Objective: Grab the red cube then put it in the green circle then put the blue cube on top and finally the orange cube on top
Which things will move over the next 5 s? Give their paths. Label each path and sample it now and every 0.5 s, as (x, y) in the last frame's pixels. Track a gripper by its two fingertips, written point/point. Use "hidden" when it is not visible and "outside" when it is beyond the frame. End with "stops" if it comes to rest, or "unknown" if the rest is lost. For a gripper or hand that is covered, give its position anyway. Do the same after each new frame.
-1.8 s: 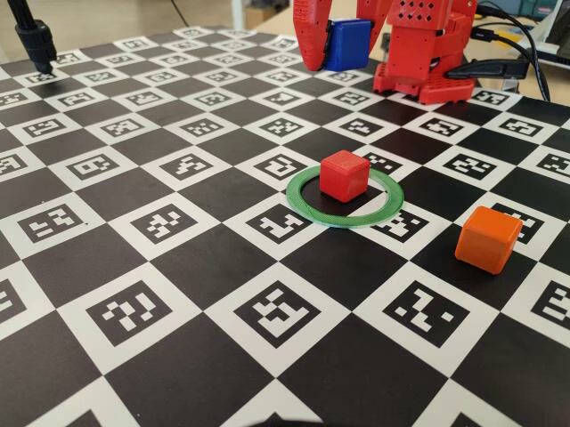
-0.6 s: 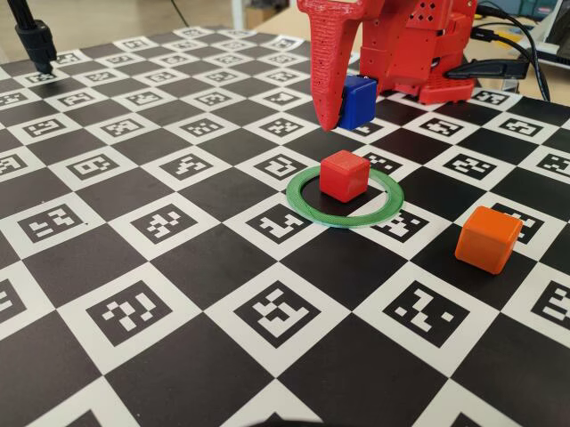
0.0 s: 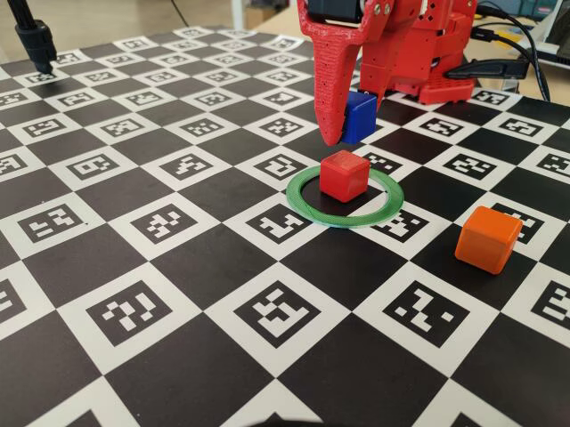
blue cube: (353, 117) (338, 123) (338, 122) (339, 122) (341, 122) (350, 125) (347, 131) (348, 135) (348, 140) stops
red robot gripper: (332, 144)/(363, 125) (319, 150)/(351, 129) (318, 149)/(352, 129) (318, 148)/(353, 129) (319, 148)/(356, 129) (326, 151)/(364, 132) (324, 156)/(363, 136) (326, 161)/(363, 139) (327, 165)/(363, 142) (326, 167)/(363, 143) (323, 169)/(363, 144)

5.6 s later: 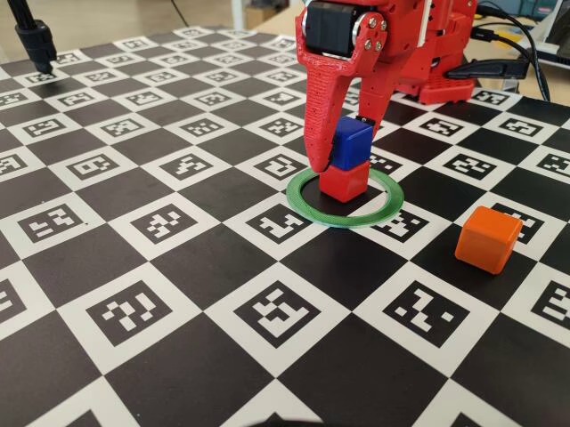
red robot gripper: (320, 172)/(363, 145) (300, 172)/(363, 144) (289, 145)/(366, 126) (290, 103)/(370, 100) outside outside outside (463, 61)/(536, 66) (480, 105)/(544, 101) (500, 179)/(552, 158) (480, 231)/(528, 196)

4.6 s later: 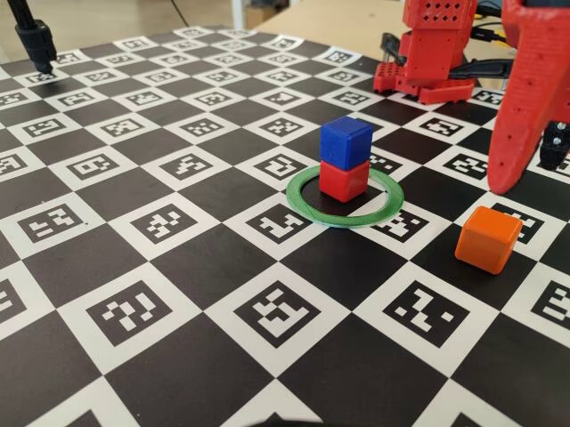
orange cube: (488, 239) (488, 239) (488, 239) (488, 239) (488, 239) (488, 239) (488, 239) (488, 239) (492, 238) (491, 201) (484, 142)
red robot gripper: (499, 193)/(550, 169) (479, 235)/(527, 199) (471, 251)/(519, 213) (462, 268)/(510, 227) (448, 275)/(501, 235) (447, 278)/(497, 237) (459, 283)/(496, 239) (468, 284)/(497, 239) (475, 273)/(498, 240) (470, 230)/(497, 206) (458, 169)/(494, 149)

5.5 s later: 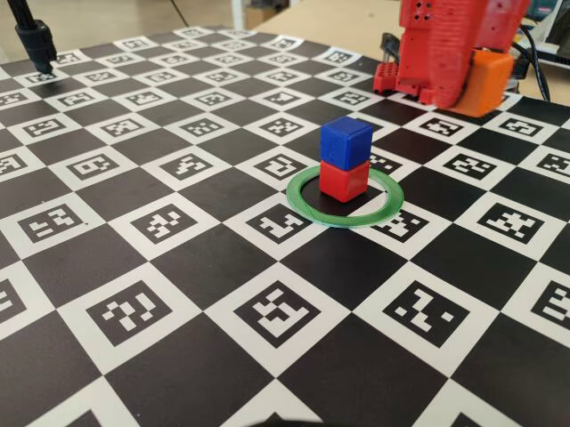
orange cube: (476, 83) (406, 66) (335, 50) (339, 75) (344, 74) (353, 72) (363, 71) (370, 75) (364, 80) (355, 86) (351, 95)
red robot gripper: (446, 108)/(491, 91) (375, 89)/(421, 73) (304, 69)/(352, 56) (310, 95)/(354, 80) (314, 93)/(359, 79) (324, 90)/(368, 77) (335, 90)/(378, 77) (341, 94)/(383, 80) (335, 99)/(378, 85) (327, 105)/(369, 91) (324, 114)/(365, 100)

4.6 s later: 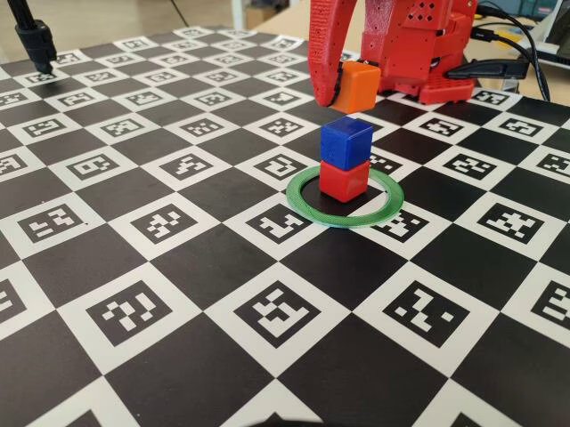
orange cube: (354, 87) (350, 97) (350, 100) stops
red robot gripper: (326, 106)/(368, 93) (323, 115)/(365, 101) (323, 119)/(365, 105) (325, 122)/(366, 106) (322, 124)/(367, 107) (305, 127)/(368, 107) (304, 116)/(368, 100) (314, 63)/(364, 64) (316, 17)/(338, 26) (309, 33)/(312, 35) (304, 59)/(304, 61)

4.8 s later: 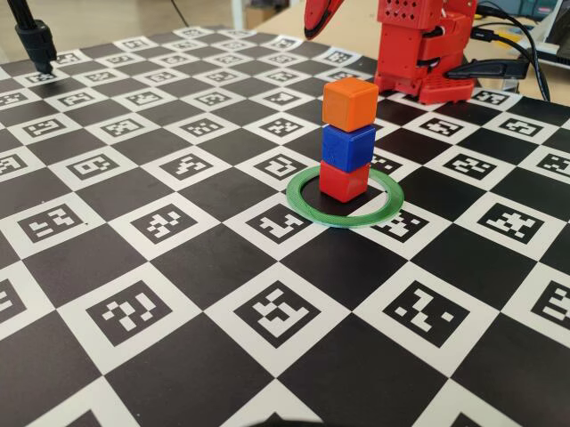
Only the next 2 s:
red robot gripper: (308, 37)/(311, 39) (297, 92)/(294, 93) (321, 105)/(313, 107) (348, 108)/(335, 109) (348, 109)/(335, 109)

